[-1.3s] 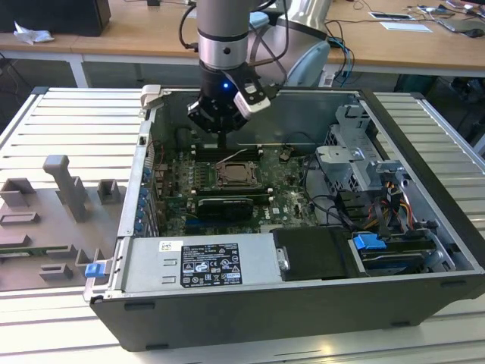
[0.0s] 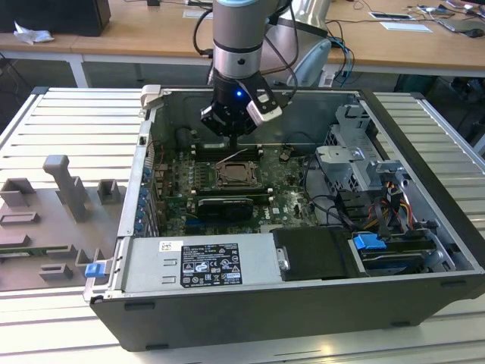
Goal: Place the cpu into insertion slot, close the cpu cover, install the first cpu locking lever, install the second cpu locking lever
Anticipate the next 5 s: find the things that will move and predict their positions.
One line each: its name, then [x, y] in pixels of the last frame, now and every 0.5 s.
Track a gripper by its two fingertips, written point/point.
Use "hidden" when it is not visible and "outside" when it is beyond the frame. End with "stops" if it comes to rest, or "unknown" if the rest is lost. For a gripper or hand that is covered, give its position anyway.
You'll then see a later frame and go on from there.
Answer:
gripper: [233, 149]/[233, 149] [233, 151]/[233, 151] [235, 151]/[235, 151] [238, 153]/[237, 153] [242, 158]/[242, 158] stops

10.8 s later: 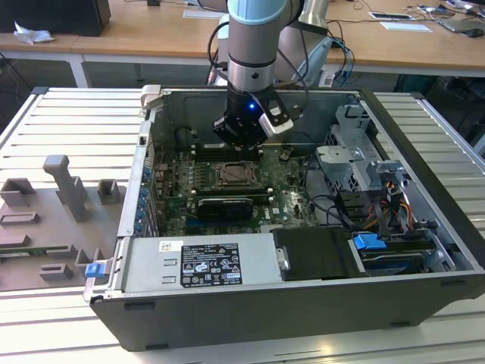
gripper: [244, 161]/[244, 161] [245, 152]/[245, 152] [245, 154]/[245, 154] [246, 157]/[245, 157] [246, 160]/[246, 160] [247, 162]/[246, 162] [247, 165]/[247, 165] [247, 171]/[247, 171] [248, 174]/[248, 174] stops

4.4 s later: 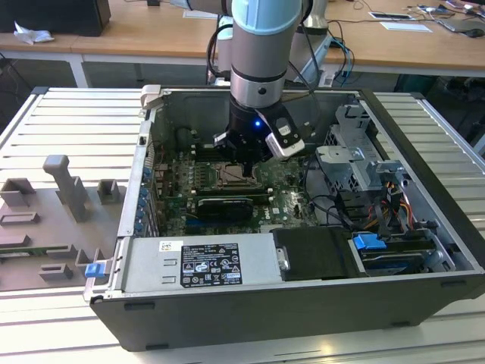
second metal CPU locking lever: [236, 177] [235, 178] [235, 179] [235, 180] [234, 181] [234, 183] [234, 184] stops
gripper: [248, 176]/[248, 176] [247, 176]/[247, 176] [248, 180]/[248, 180] [247, 180]/[246, 180] [233, 182]/[233, 182] [228, 185]/[228, 185] [224, 186]/[224, 186] [221, 186]/[220, 186] [218, 186]/[217, 186] stops

